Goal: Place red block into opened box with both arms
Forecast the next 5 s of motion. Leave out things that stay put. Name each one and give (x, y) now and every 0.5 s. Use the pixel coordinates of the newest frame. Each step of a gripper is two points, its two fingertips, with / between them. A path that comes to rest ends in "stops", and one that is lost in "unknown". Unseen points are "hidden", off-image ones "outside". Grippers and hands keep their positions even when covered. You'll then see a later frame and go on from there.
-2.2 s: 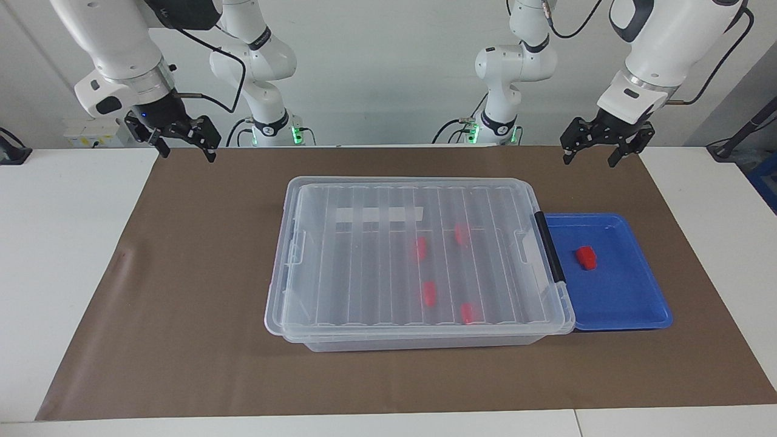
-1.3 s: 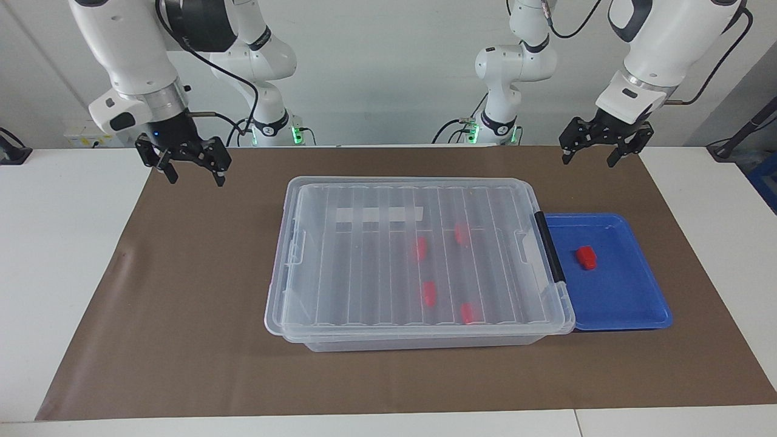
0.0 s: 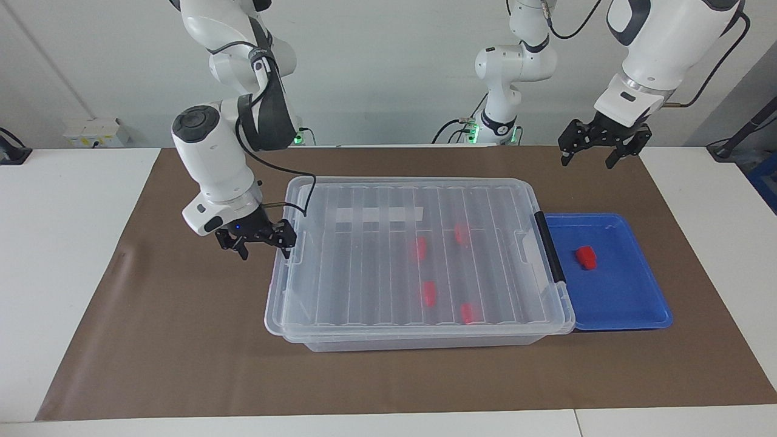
clear plastic box lid: (414, 254) (383, 254) (357, 254) (336, 254) (318, 254) stops
red block: (586, 257) (586, 257) (586, 257) (586, 257) (586, 257) (586, 257) (586, 257) (586, 257) (586, 258) (594, 257) (599, 239)
robot's left gripper: (567, 163)/(608, 165) (572, 166)/(615, 167) (586, 190)/(626, 189) (584, 219)/(620, 216) (584, 245)/(617, 241) (577, 255)/(608, 251) (575, 257)/(605, 254) (572, 257)/(601, 254) (579, 259)/(590, 258) (583, 258)/(595, 257) (595, 244)/(607, 243)
robot's right gripper: (248, 256)/(287, 255) (217, 258)/(256, 261) (191, 256)/(231, 261) (167, 252)/(207, 258) (155, 250)/(196, 255) (149, 247)/(190, 253) (148, 223)/(191, 228) (162, 167)/(203, 173) (162, 165)/(203, 172) (176, 168)/(217, 173) (170, 167)/(212, 171)

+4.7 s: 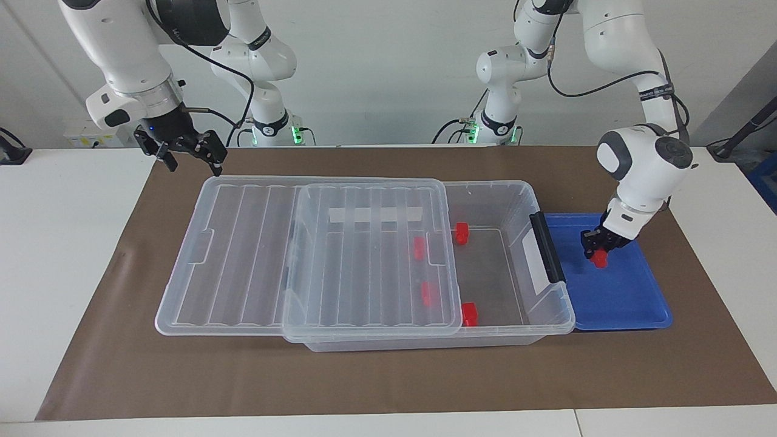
red block: (599, 256) (599, 230) (544, 227) (509, 236) (489, 251) (477, 267) stops
robot's left gripper: (590, 256)/(601, 255) (591, 230)/(603, 228) (546, 218)/(558, 213) (490, 241)/(501, 236) (474, 254)/(486, 251) (469, 270)/(479, 266) (466, 272)/(485, 267) (463, 271)/(491, 259) (474, 248)/(503, 235) (495, 205)/(528, 190) (565, 188)/(604, 180)
robot's right gripper: (176, 168)/(217, 173) (168, 165)/(210, 169) (167, 165)/(210, 169) (167, 165)/(210, 169) (167, 165)/(211, 169) (167, 165)/(210, 169) (167, 165)/(210, 169) (166, 165)/(209, 169) (172, 168)/(204, 171) (164, 191)/(165, 191) (155, 246)/(155, 246)

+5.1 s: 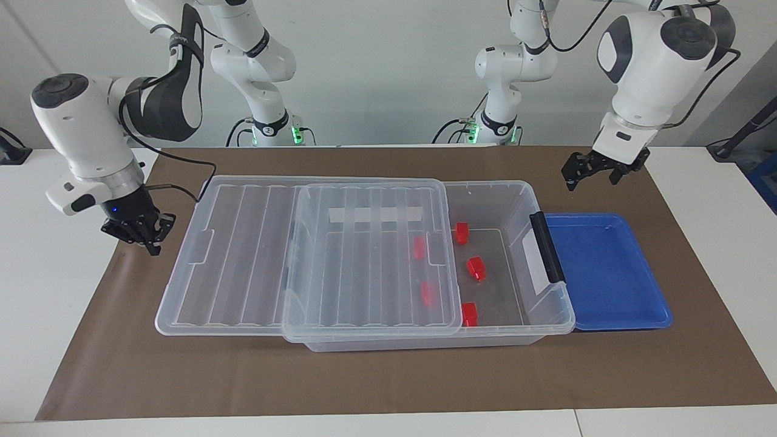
clear plastic box lid: (312, 254) (313, 254) (334, 254) (364, 254) (390, 254) (403, 253) (412, 253) stops
robot's left gripper: (577, 187)/(617, 181) (592, 185)/(633, 182) (590, 186)/(631, 184) (588, 186)/(629, 185) (587, 186)/(627, 185) (586, 186)/(626, 185) (586, 187)/(626, 186) (587, 184)/(628, 183) (589, 177)/(631, 175) stops
robot's right gripper: (156, 254)/(157, 254) (170, 268)/(170, 268) (190, 271)/(191, 271) (221, 271)/(221, 271) (251, 270)/(251, 270) (267, 267)/(267, 267) (276, 265)/(277, 265) (242, 262)/(263, 258) (166, 198)/(212, 200) (159, 161)/(202, 165) (159, 160)/(202, 164)

